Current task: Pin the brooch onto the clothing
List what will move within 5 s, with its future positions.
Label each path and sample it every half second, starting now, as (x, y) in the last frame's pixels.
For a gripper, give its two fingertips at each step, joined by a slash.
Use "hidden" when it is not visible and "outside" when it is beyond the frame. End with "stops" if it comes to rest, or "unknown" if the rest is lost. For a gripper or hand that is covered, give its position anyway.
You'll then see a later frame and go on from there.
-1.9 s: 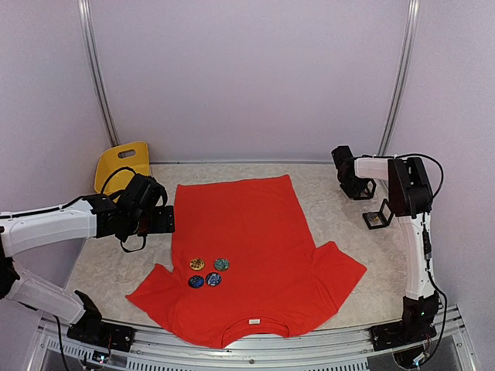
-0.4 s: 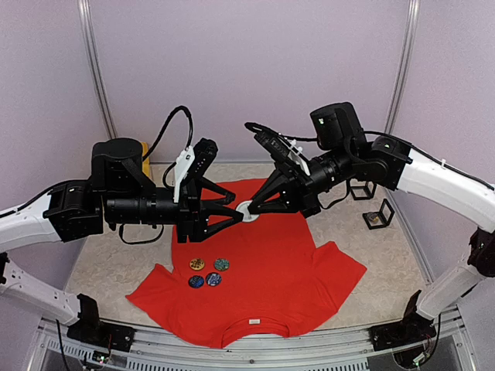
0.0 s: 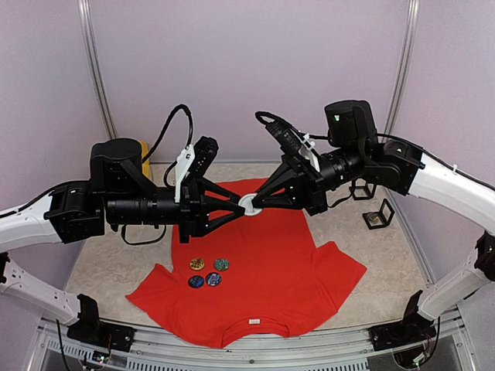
robot's left gripper: (240, 200)/(244, 211) (246, 208)/(247, 208) (245, 207)/(245, 208) (245, 206)/(245, 206) (245, 206)/(245, 207) (241, 204)/(241, 205) (240, 214)/(241, 214) (241, 212)/(241, 213) (240, 212)/(240, 212) (239, 208)/(239, 210) (233, 202)/(236, 210)
robot's right gripper: (253, 203)/(253, 203) (252, 202)/(252, 202) (263, 222)/(252, 192) (253, 206)/(249, 187) (248, 205)/(246, 195) (242, 201)/(242, 193) (243, 216)/(244, 192) (260, 211)/(256, 191) (253, 205)/(252, 194) (248, 205)/(248, 204) (248, 207)/(248, 206)

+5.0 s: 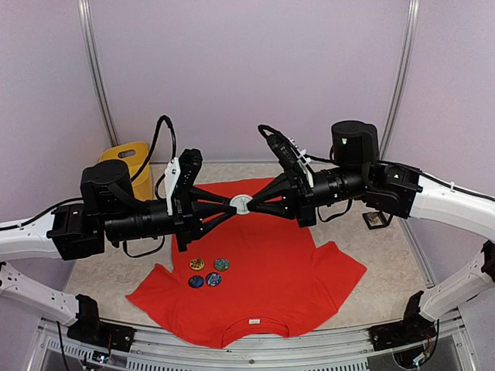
round portrait brooch with white back: (242, 204) (242, 203) (242, 204) (243, 205) (242, 206) (241, 206) (241, 207) (262, 219) (284, 244) (287, 245) (292, 242)
robot's left gripper: (233, 203)/(236, 209) (235, 206)/(235, 206) (235, 207)/(235, 207) (236, 210)/(236, 210) (238, 212)/(238, 212) (234, 210)/(234, 210) (234, 210)/(234, 210) (213, 197)/(232, 215) (169, 250)/(184, 250) (152, 246)/(170, 243) (255, 250)/(268, 269)
robot's right gripper: (248, 206)/(248, 206) (248, 211)/(246, 199) (245, 211)/(243, 198) (244, 210)/(243, 200) (242, 214)/(241, 200) (257, 209)/(254, 194) (248, 203)/(248, 203) (263, 209)/(263, 209) (293, 247)/(293, 247) (292, 242)/(292, 242) (296, 239)/(296, 239)

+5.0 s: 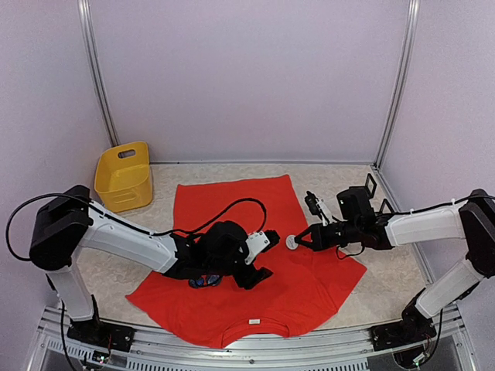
round portrait brooch with white back: (292, 242) hidden (296, 251) (297, 256) (294, 262) (291, 266) (289, 272) (288, 275) stops
robot's left gripper: (258, 253)/(270, 273) (277, 261)/(285, 280) (281, 277)/(282, 281) (280, 280)/(280, 280) (281, 280)/(281, 280) (282, 279)/(282, 279) (283, 276)/(283, 276) (282, 277)/(282, 277) (279, 277)/(280, 281) (278, 271)/(280, 279) (279, 273)/(280, 276)
robot's right gripper: (296, 239)/(296, 239) (300, 245)/(300, 245) (300, 247)/(301, 247) (301, 254)/(301, 254) (296, 258)/(296, 258) (293, 267)/(293, 266) (292, 274)/(292, 273) (291, 277)/(291, 277) stops

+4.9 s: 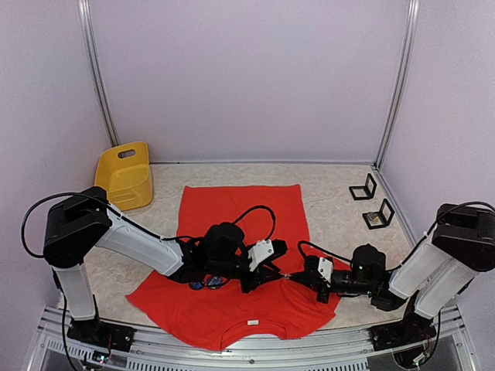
robot's right gripper: (290, 277)/(290, 277) (290, 277)/(290, 277) (289, 277)/(289, 277) (289, 283)/(291, 271) (292, 283)/(293, 280) (292, 277)/(292, 277) (289, 284)/(292, 275) (282, 282)/(285, 264) (280, 281)/(282, 267) (280, 278)/(281, 270) (282, 274)/(283, 269)

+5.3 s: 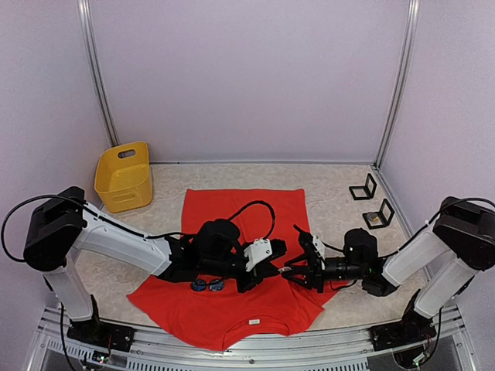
round portrait brooch with white back: (285, 270) (279, 271) hidden (281, 293) (282, 286) (283, 267) stops
red T-shirt: (244, 270) (244, 270) (244, 270) (244, 270) (245, 267) (247, 255) stops
robot's left gripper: (278, 273)/(278, 273) (274, 273)/(274, 273) (279, 294)/(279, 303) (270, 254)/(276, 271) (200, 220)/(211, 223) (189, 208)/(200, 209) (193, 182)/(211, 186) (196, 190)/(216, 196) (197, 193)/(216, 199) stops
robot's right gripper: (283, 274)/(285, 265) (293, 257)/(299, 243) (307, 242)/(313, 240) (308, 240)/(311, 240) (293, 221)/(294, 221) (286, 198)/(288, 198) (342, 189)/(347, 188) (367, 214)/(373, 211) stops

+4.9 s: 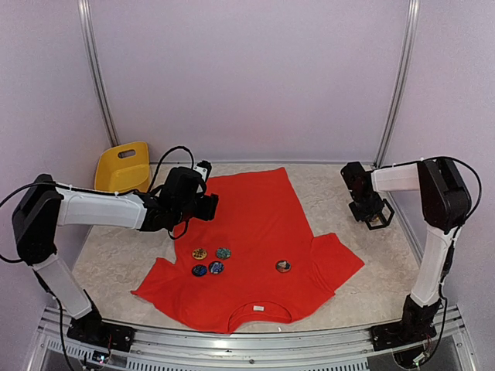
round tan and blue brooch with white back: (374, 218) (374, 218) (375, 218) hidden hidden hidden hidden (257, 208) (253, 214) (249, 222) (249, 220)
robot's left gripper: (198, 195)/(217, 201) (198, 195)/(217, 201) (198, 196)/(217, 202) (199, 196)/(218, 202) (199, 196)/(218, 202) (200, 196)/(220, 202) (219, 184)/(237, 196) (235, 191)/(242, 214) (240, 217)/(241, 224) (243, 222)/(243, 222) (242, 218)/(242, 218)
robot's right gripper: (367, 216)/(374, 212) (368, 218)/(377, 212) (370, 217)/(377, 212) (377, 215)/(381, 212) (382, 214)/(383, 213) (383, 210)/(384, 210) (328, 167)/(329, 167) (275, 189)/(275, 189) (257, 213)/(257, 213) (256, 219)/(255, 217) (257, 229)/(256, 193)

